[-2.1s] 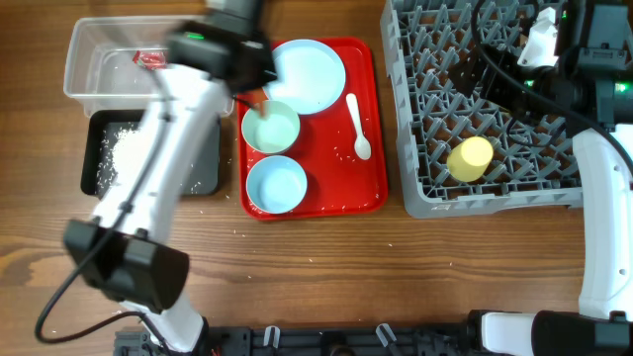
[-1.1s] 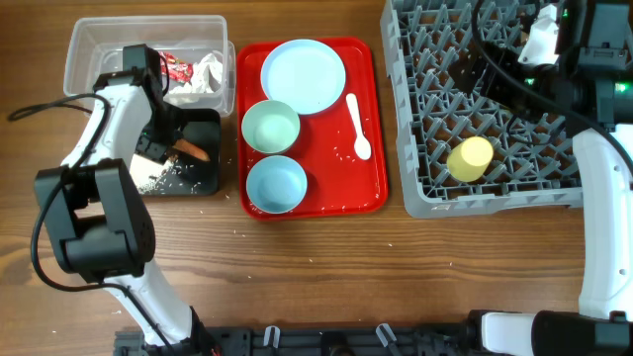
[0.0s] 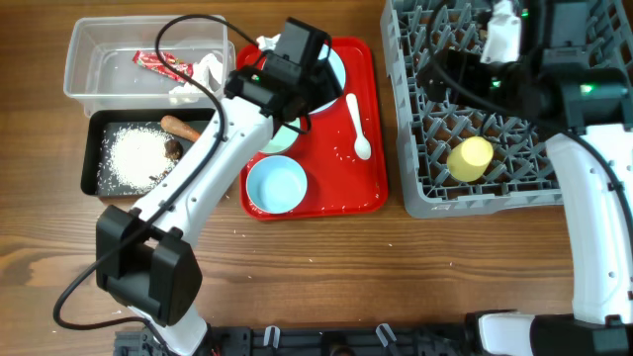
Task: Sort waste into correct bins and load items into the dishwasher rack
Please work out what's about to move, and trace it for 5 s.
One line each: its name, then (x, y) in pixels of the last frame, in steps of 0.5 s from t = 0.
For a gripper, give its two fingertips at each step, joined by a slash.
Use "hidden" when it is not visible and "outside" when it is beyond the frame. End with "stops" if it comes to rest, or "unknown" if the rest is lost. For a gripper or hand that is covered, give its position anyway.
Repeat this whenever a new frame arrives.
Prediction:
white plastic spoon: (358, 129) (358, 129) (361, 126) (371, 118) (409, 109) (496, 108) (505, 133) (506, 138) (506, 144) (506, 145) hidden
robot's left gripper: (300, 98)/(332, 82) (194, 78)/(221, 45) (179, 94)/(210, 53) (179, 99)/(211, 56) (179, 104)/(211, 61) (178, 106)/(211, 63) (176, 107)/(209, 64) (173, 116)/(211, 79) (153, 118)/(192, 80) stops
robot's right gripper: (419, 75)/(460, 82) (343, 108)/(367, 107) (354, 126)/(367, 124) (361, 125)/(362, 125) (460, 78)/(462, 79) (508, 95)/(509, 96) (481, 80)/(512, 103) (358, 85)/(385, 83) (295, 178)/(310, 173) (307, 182)/(307, 182) (460, 27)/(461, 27)

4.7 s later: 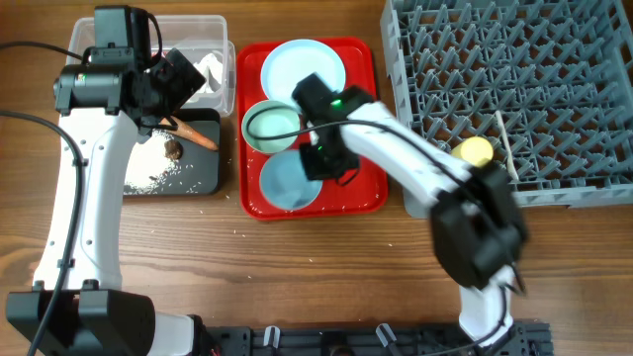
light blue bowl: (290, 180) hidden hidden (436, 25) (423, 39) (419, 43) (417, 43) (417, 43) hidden hidden (417, 43)
mint green bowl: (270, 127) (270, 127) (270, 127) (270, 127) (270, 127) (270, 127) (269, 131) (293, 129) (421, 77) (471, 64) (462, 79)
robot's right gripper: (320, 176)/(320, 176) outside outside (452, 12)/(453, 12) (407, 31)/(440, 17) (335, 56)/(384, 39) (283, 130)/(304, 134) (302, 146)/(302, 146) (488, 60)/(488, 60) (475, 59)/(475, 59) (457, 58)/(457, 58)

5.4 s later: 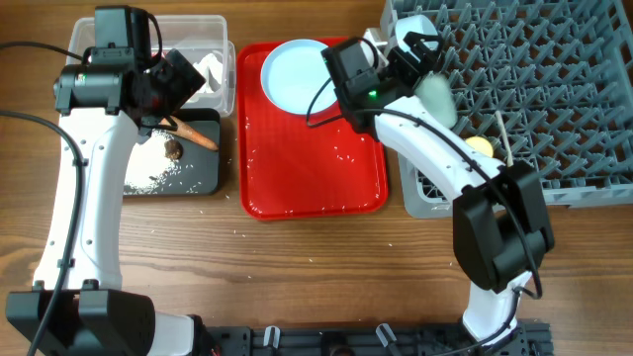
mint green bowl: (434, 101) hidden hidden (428, 113) stops
light blue plate: (303, 76) (303, 76) (299, 86) (295, 98) (342, 69) (449, 42) (495, 55) (485, 61) stops
robot's right gripper: (417, 76)/(440, 39) (306, 62)/(355, 40) (319, 90)/(342, 96) (331, 101)/(335, 103) (368, 77)/(368, 77) (556, 17)/(556, 16) (500, 22)/(509, 15) (465, 42)/(530, 21) (444, 129)/(516, 102) (441, 141)/(499, 133) (423, 191)/(473, 178)

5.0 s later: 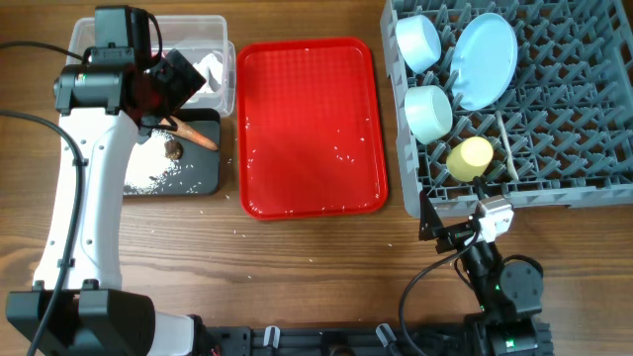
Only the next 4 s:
robot's left gripper: (152, 118)/(191, 81) (152, 118)/(191, 81) (151, 114)/(191, 77) (155, 97)/(215, 104) (172, 179)/(226, 186) (173, 185)/(225, 191) stops

